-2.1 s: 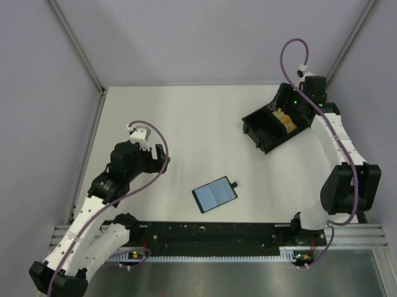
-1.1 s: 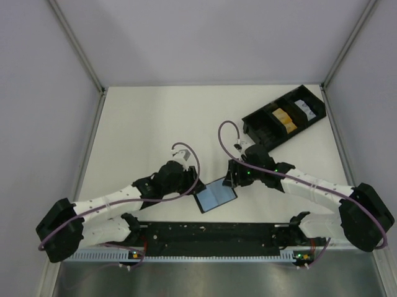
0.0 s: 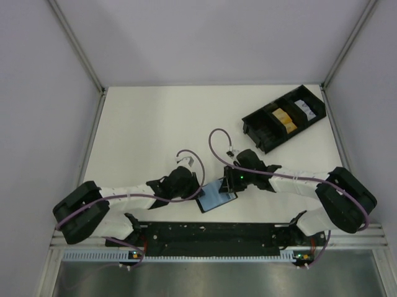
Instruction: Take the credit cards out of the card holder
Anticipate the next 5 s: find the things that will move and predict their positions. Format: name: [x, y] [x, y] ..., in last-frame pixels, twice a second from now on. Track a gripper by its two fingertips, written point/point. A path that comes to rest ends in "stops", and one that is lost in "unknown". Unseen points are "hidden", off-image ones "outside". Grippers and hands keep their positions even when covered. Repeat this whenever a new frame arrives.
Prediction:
black card holder with blue sleeves: [215, 194] [215, 200] [215, 200] [215, 200] [215, 200] [215, 200] [208, 203] stops
robot's left gripper: [203, 194]/[205, 193] [200, 195]/[202, 194] [192, 191]/[196, 190] [202, 200]/[205, 200] [205, 200]/[206, 199] [205, 200]/[206, 199] [205, 200]/[206, 199] [202, 198]/[203, 198] [191, 201]/[196, 201] [193, 201]/[195, 201] [194, 202]/[195, 201]
robot's right gripper: [219, 191]/[224, 191] [199, 200]/[203, 198] [206, 192]/[215, 188] [218, 194]/[228, 191] [217, 195]/[228, 192] [217, 195]/[228, 192] [208, 196]/[217, 194] [208, 195]/[216, 193] [214, 197]/[224, 194] [215, 198]/[224, 195] [212, 192]/[222, 190]

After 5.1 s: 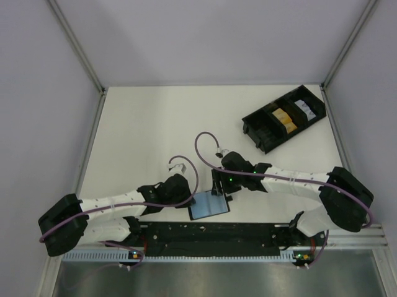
robot's left gripper: [194, 202]/[195, 201] [195, 202]/[195, 202] [195, 202]/[195, 202] [195, 202]/[195, 202] [196, 203]/[196, 203] [194, 203]/[194, 203] [191, 201]/[191, 201] [185, 202]/[187, 201] [191, 205]/[192, 205] stops
robot's right gripper: [213, 193]/[222, 190] [212, 195]/[221, 193] [213, 195]/[223, 193] [213, 196]/[222, 194] [208, 196]/[214, 195] [200, 199]/[205, 197] [195, 198]/[200, 196] [199, 199]/[205, 197] [201, 201]/[206, 200] [202, 204]/[204, 203] [205, 202]/[205, 202]

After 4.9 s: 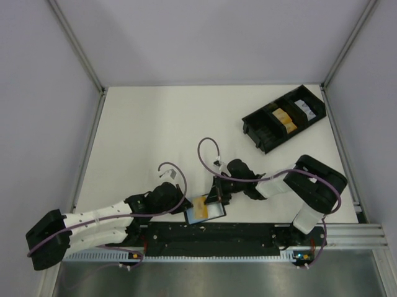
gold credit card: [200, 207] [208, 205] [208, 204] [221, 188] [250, 151] [277, 118] [286, 106] [283, 112] hidden hidden hidden
robot's left gripper: [192, 205]/[192, 205] [192, 205]/[192, 205] [193, 204]/[193, 204] [192, 203]/[192, 203] [180, 174]/[188, 171] [146, 151]/[166, 148] [128, 156]/[151, 153] [127, 156]/[149, 153] [126, 156]/[149, 153] stops
robot's right gripper: [205, 203]/[205, 203] [211, 199]/[211, 199] [209, 200]/[210, 200] [219, 185]/[219, 185] [259, 140]/[259, 140] [285, 117]/[285, 117] [291, 99]/[291, 99] [285, 108]/[285, 108] [280, 108]/[284, 115] [272, 102]/[287, 110] [203, 176]/[218, 167]

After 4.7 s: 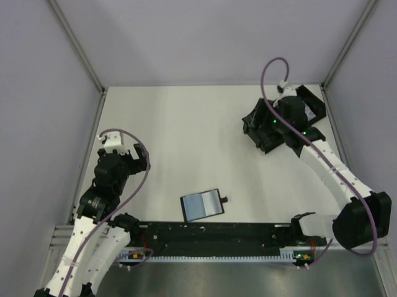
black card holder with blue sleeves: [202, 205] [202, 205] [202, 204] [203, 197] [203, 195] stops
robot's left gripper: [125, 156]/[147, 153] [123, 157]/[145, 153] [122, 157]/[145, 153] [148, 168]/[165, 164] [161, 187]/[174, 181] [164, 190]/[176, 184] [168, 190]/[178, 185] [174, 189]/[180, 186] [185, 196]/[187, 195] [189, 197]/[189, 197] [189, 196]/[189, 196]
robot's right gripper: [248, 117]/[264, 120] [198, 197]/[210, 187] [203, 205]/[208, 200] [204, 188]/[210, 182] [192, 200]/[205, 186] [190, 202]/[201, 190] [194, 196]/[203, 187] [198, 195]/[208, 185] [195, 200]/[206, 189] [194, 201]/[206, 190] [197, 198]/[206, 190]

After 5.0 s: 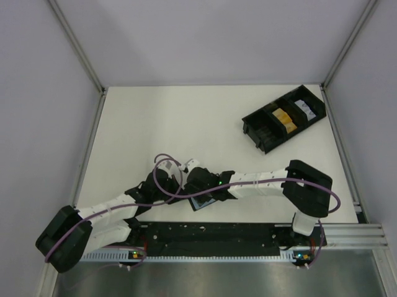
robot's right gripper: [197, 198]/[207, 189] [203, 190]/[213, 182] [204, 189]/[219, 178] [203, 191]/[217, 179] [203, 191]/[212, 183] [207, 188]/[212, 185] [204, 187]/[207, 186] [203, 190]/[205, 189] [203, 190]/[204, 190] [203, 190]/[203, 190] [206, 189]/[206, 189]

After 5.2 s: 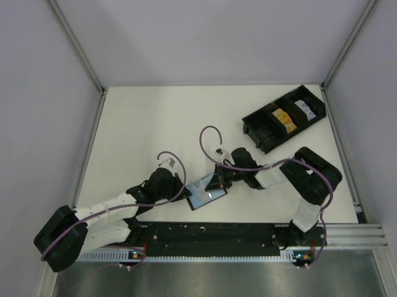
silver credit card: [202, 191] [202, 191] [203, 191] [204, 189] [206, 188] [208, 187] [208, 187] [215, 182] [236, 160] [278, 117] [307, 95]
robot's left gripper: [191, 193]/[191, 193] [196, 193]/[196, 193] [197, 194]/[197, 194] [197, 194]/[197, 194] [197, 194]/[197, 194] [197, 194]/[197, 194] [197, 194]/[197, 194] [197, 194]/[197, 194] [192, 194]/[195, 194] [162, 156]/[179, 152] [138, 157]/[160, 156]
robot's right gripper: [206, 189]/[206, 189] [205, 189]/[205, 189] [207, 189]/[207, 189] [207, 188]/[207, 188] [207, 189]/[207, 189] [212, 185]/[212, 185] [208, 183]/[210, 183] [212, 183]/[212, 183] [236, 159]/[236, 159] [284, 115]/[284, 115] [312, 92]/[312, 92]

